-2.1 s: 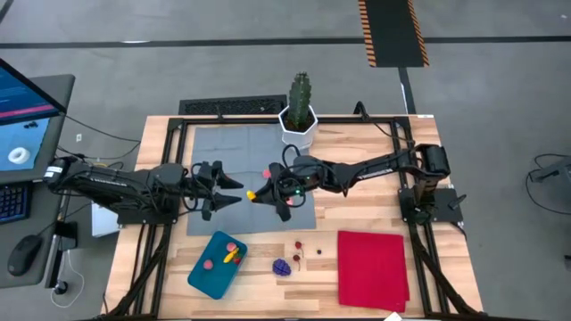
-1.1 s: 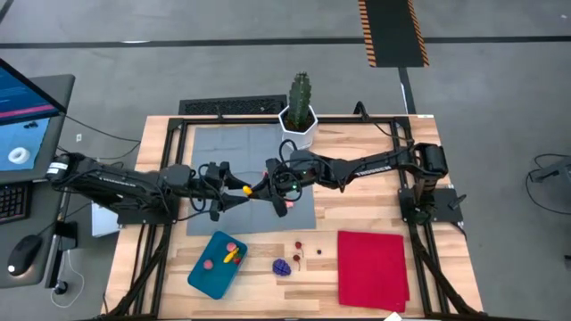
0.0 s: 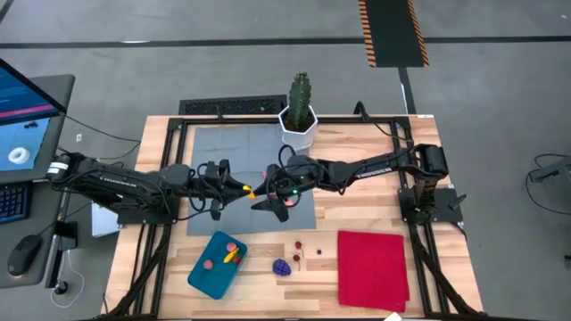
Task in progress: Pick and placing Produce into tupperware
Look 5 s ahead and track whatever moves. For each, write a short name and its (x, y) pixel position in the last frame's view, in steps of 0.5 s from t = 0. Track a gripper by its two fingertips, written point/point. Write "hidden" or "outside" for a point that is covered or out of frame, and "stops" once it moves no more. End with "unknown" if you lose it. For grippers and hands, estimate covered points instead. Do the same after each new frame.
yellow toy banana: (249, 192) (249, 216) (250, 241) (250, 246) stops
robot's left gripper: (251, 187)/(251, 190) (239, 204)/(238, 208) (235, 215)/(234, 217) (237, 205)/(237, 210) (228, 176)/(233, 182) (215, 172)/(223, 175) (213, 182)/(221, 184) (211, 185)/(218, 189) (217, 186)/(217, 186) (226, 179)/(226, 179) (219, 185)/(219, 185)
robot's right gripper: (252, 207)/(252, 194) (265, 233)/(263, 214) (275, 252)/(273, 233) (279, 256)/(278, 236) (283, 258)/(282, 238) (285, 270)/(282, 249) (286, 272)/(283, 251) (286, 273)/(283, 251) (286, 272)/(283, 251) (289, 271)/(285, 251) (287, 263)/(282, 244)

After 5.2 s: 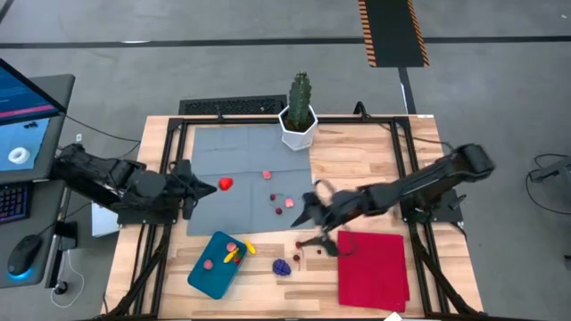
red toy tomato: (226, 184) (222, 215) (219, 249) (221, 254) (223, 258) stops
robot's left gripper: (217, 189)/(217, 189) (213, 223)/(213, 223) (209, 251)/(209, 251) (211, 257)/(211, 257) (215, 246)/(215, 251) (222, 220)/(222, 227) (221, 195)/(220, 203) (235, 185)/(234, 192) (236, 177)/(236, 184) stops
robot's right gripper: (298, 246)/(291, 227) (337, 237)/(328, 218) (338, 238)/(329, 220) (338, 238)/(329, 220) (338, 239)/(329, 220) (334, 229)/(326, 211) (342, 227)/(329, 210) (338, 214)/(327, 196) (351, 237)/(335, 220) (334, 223)/(328, 203) (309, 231)/(311, 213)

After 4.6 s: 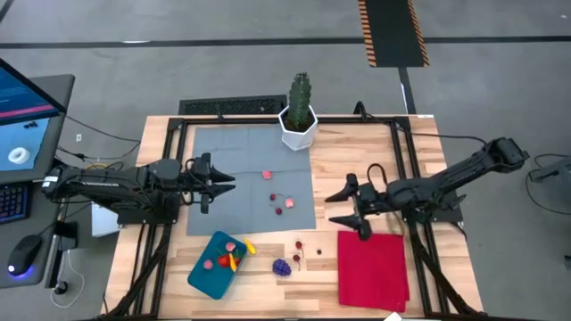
purple toy grapes: (281, 267) (281, 267) (281, 267) (281, 267) (281, 267) (281, 267) (281, 267) (272, 265) (263, 263) (256, 237) (245, 237)
robot's right gripper: (329, 220)/(325, 200) (304, 235)/(308, 218) (288, 261)/(292, 243) (283, 273)/(288, 250) (280, 277)/(286, 256) (278, 277)/(284, 257) (277, 275)/(280, 262) (269, 271)/(271, 254) (261, 277)/(258, 263) (257, 245)/(254, 238) (241, 237)/(240, 222)

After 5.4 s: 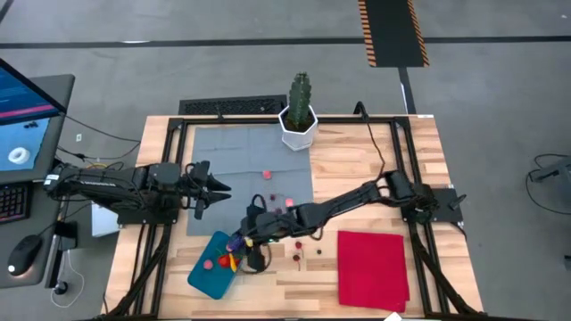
purple toy grapes: (236, 243) (230, 253) stops
robot's left gripper: (231, 189)/(231, 195) (231, 190)/(231, 196) (231, 190)/(231, 196) (231, 190)/(231, 196) (231, 190)/(231, 196) (232, 187)/(232, 192) (235, 184)/(236, 190) (223, 188)/(224, 194) (239, 194)/(239, 201) (253, 216)/(252, 223) (261, 236)/(260, 243)
robot's right gripper: (232, 252)/(233, 236) (224, 259)/(226, 243) (230, 265)/(229, 240) (238, 243)/(237, 215) (299, 230)/(294, 200) (329, 230)/(328, 203) (326, 231)/(328, 207) (315, 226)/(318, 202) (306, 219)/(311, 197) (307, 231)/(310, 210) (309, 240)/(311, 219)

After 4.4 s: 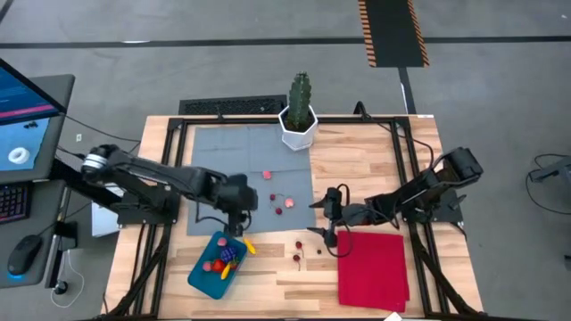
yellow toy banana: (250, 246) hidden hidden hidden hidden hidden hidden hidden (231, 225) (219, 241) (217, 247)
robot's left gripper: (250, 210)/(250, 217) (260, 234)/(258, 241) (259, 243)/(257, 250) (254, 245)/(252, 252) (247, 238)/(245, 245) (247, 246)/(245, 252) (251, 239)/(250, 241) (256, 221)/(256, 223) (232, 221)/(232, 223) (221, 236)/(221, 238) (221, 243)/(221, 244)
robot's right gripper: (307, 228)/(309, 207) (309, 239)/(311, 217) (311, 245)/(311, 223) (311, 246)/(311, 224) (311, 246)/(311, 224) (312, 248)/(312, 226) stops

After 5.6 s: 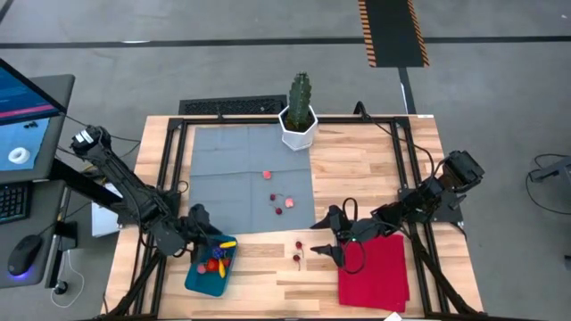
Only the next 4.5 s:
robot's left gripper: (222, 234)/(223, 242) (231, 225)/(231, 237) (239, 217)/(239, 229) (252, 202)/(249, 214) (243, 192)/(241, 203) (243, 195)/(241, 206) stops
robot's right gripper: (311, 249)/(311, 228) (303, 246)/(303, 223) (289, 221)/(288, 199) (289, 201)/(292, 181) (293, 193)/(300, 174) (296, 199)/(300, 180) (289, 203)/(294, 186) (287, 206)/(291, 190) (287, 208)/(291, 193) (288, 206)/(290, 196)

